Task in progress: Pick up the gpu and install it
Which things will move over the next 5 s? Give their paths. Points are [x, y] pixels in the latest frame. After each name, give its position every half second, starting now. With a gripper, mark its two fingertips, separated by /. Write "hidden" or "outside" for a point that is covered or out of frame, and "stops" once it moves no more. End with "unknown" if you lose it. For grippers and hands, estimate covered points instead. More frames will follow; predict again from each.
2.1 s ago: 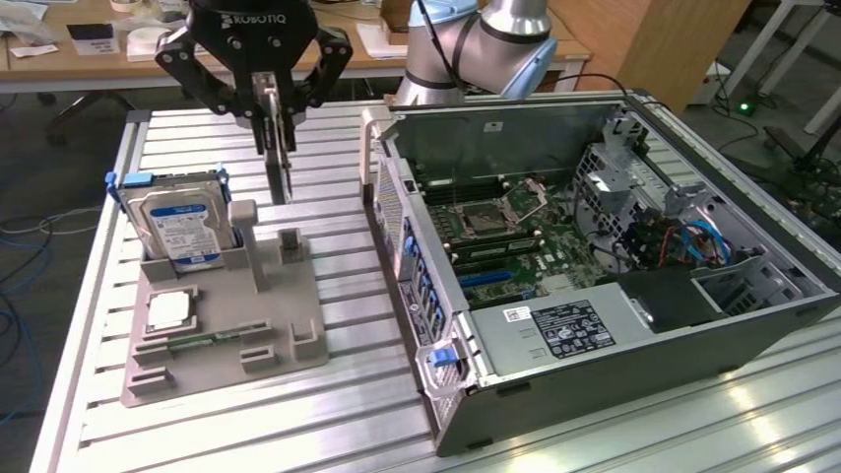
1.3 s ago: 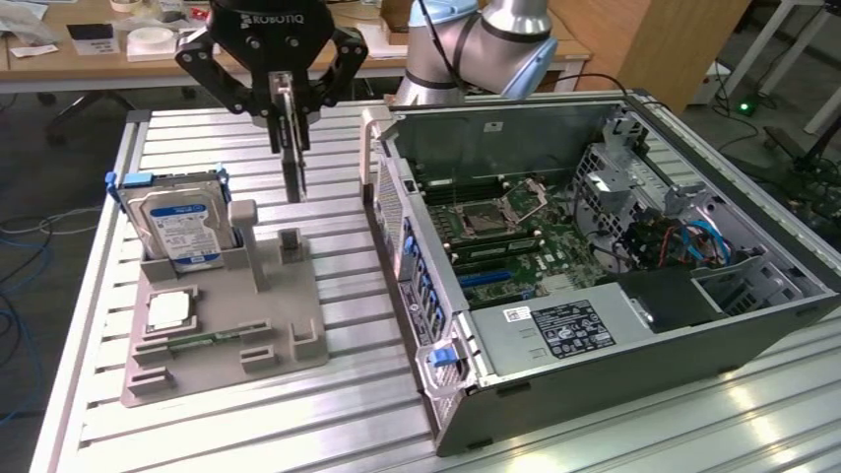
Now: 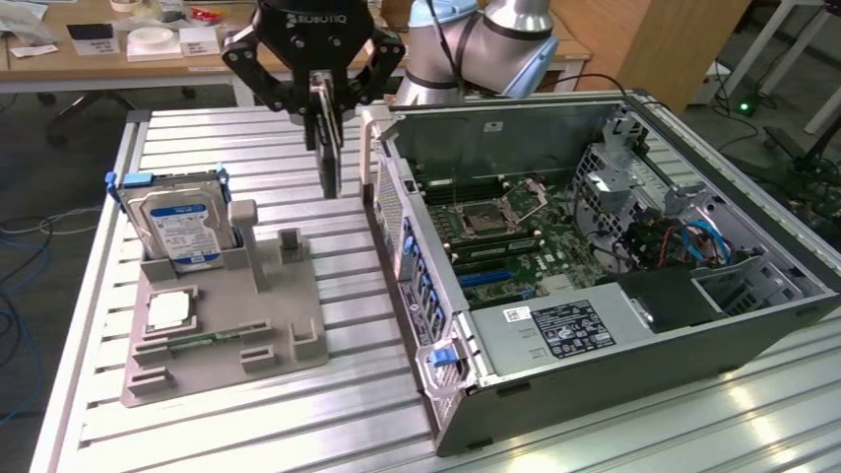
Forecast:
graphics card: [327, 133] [340, 131] [352, 131] [363, 131] [374, 131] [386, 130] [401, 129] [417, 128] [433, 126] [449, 125] [463, 124]
black two-finger gripper: [315, 150]/[336, 147] [329, 148]/[350, 146] [340, 148]/[361, 146] [350, 148]/[371, 146] [361, 148]/[382, 145] [374, 147]/[393, 144] [390, 146]/[409, 143] [405, 145]/[425, 142] [421, 143]/[441, 141] [437, 143]/[457, 140] [451, 141]/[470, 139]

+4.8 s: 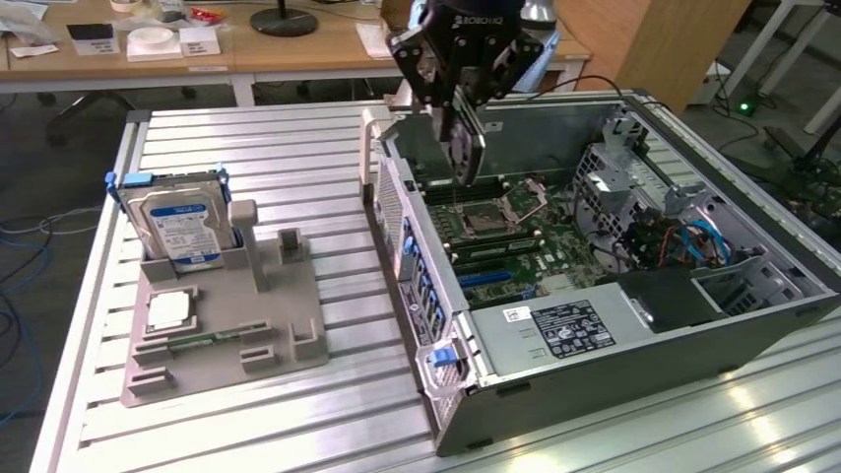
graphics card: [457, 125] [471, 124] [487, 123] [505, 122] [523, 121] [539, 119] [551, 119] [562, 119] [569, 118] stops
black two-finger gripper: [445, 142]/[465, 139] [459, 140]/[478, 138] [475, 139]/[494, 136] [494, 138]/[513, 135] [513, 136]/[531, 134] [529, 135]/[546, 133] [541, 135]/[558, 132] [554, 134]/[570, 132] [561, 134]/[577, 131] stops

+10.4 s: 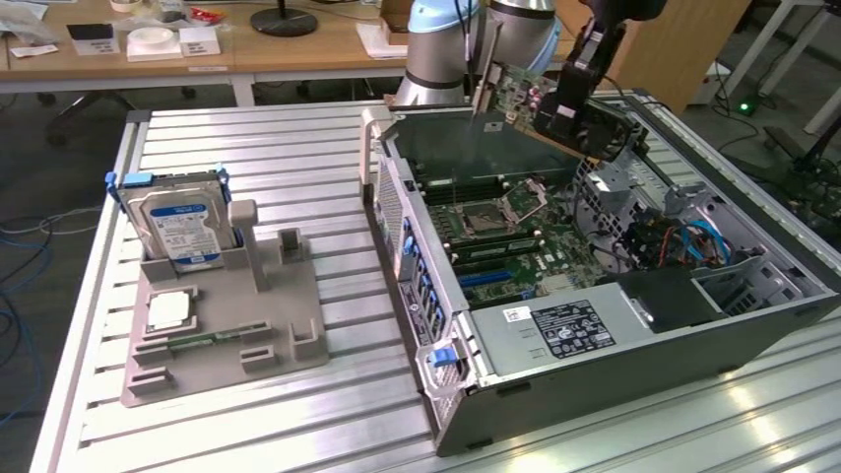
black two-finger gripper: [556, 137]/[566, 130] [557, 137]/[566, 130] [559, 138]/[565, 130] [561, 138]/[565, 131] [562, 139]/[565, 131] [564, 140]/[565, 131] [566, 141]/[566, 131] [568, 141]/[567, 132] [569, 142]/[568, 133] stops

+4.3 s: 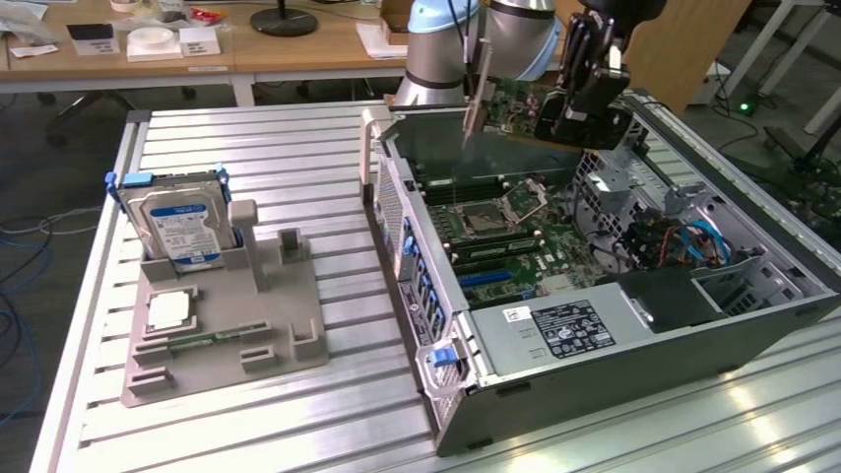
graphics card: [553, 112] [554, 113] [554, 114] [554, 117] [554, 119] [553, 122] [552, 126] [550, 134] [547, 140] [543, 145] [539, 150]
black two-finger gripper: [570, 142]/[568, 133] [574, 142]/[569, 134] [576, 143]/[571, 135] [577, 144]/[571, 136] [579, 146]/[572, 137] [580, 147]/[573, 138] [580, 150]/[572, 141] [579, 155]/[571, 145] [576, 159]/[568, 150] [572, 164]/[564, 155] [567, 169]/[560, 160]

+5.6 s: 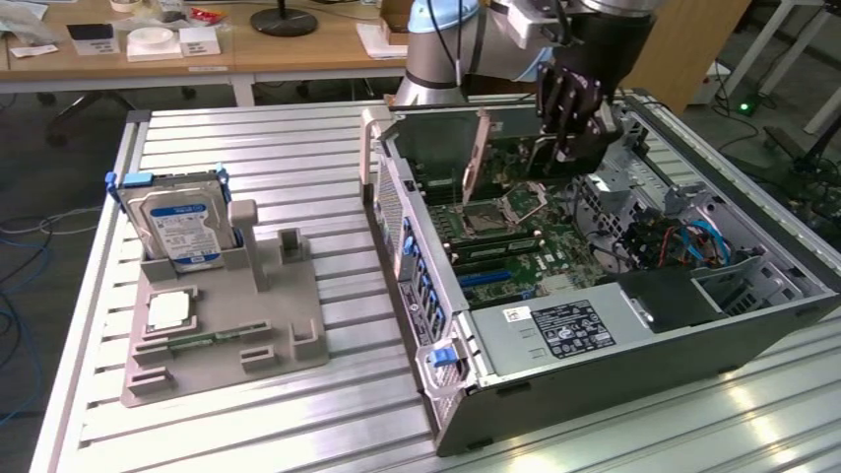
graphics card: [535, 156] [529, 163] [526, 168] [525, 173] [524, 177] [523, 181] [522, 185] [520, 190] [519, 194] [516, 197] [515, 200]
black two-finger gripper: [562, 175]/[556, 166] [557, 180]/[550, 171] [554, 185]/[547, 176] [553, 190]/[546, 181] [551, 194]/[545, 185] [550, 198]/[544, 189] [549, 202]/[543, 193] [548, 206]/[541, 197] [546, 210]/[539, 201] [543, 214]/[536, 205] [541, 217]/[535, 208]

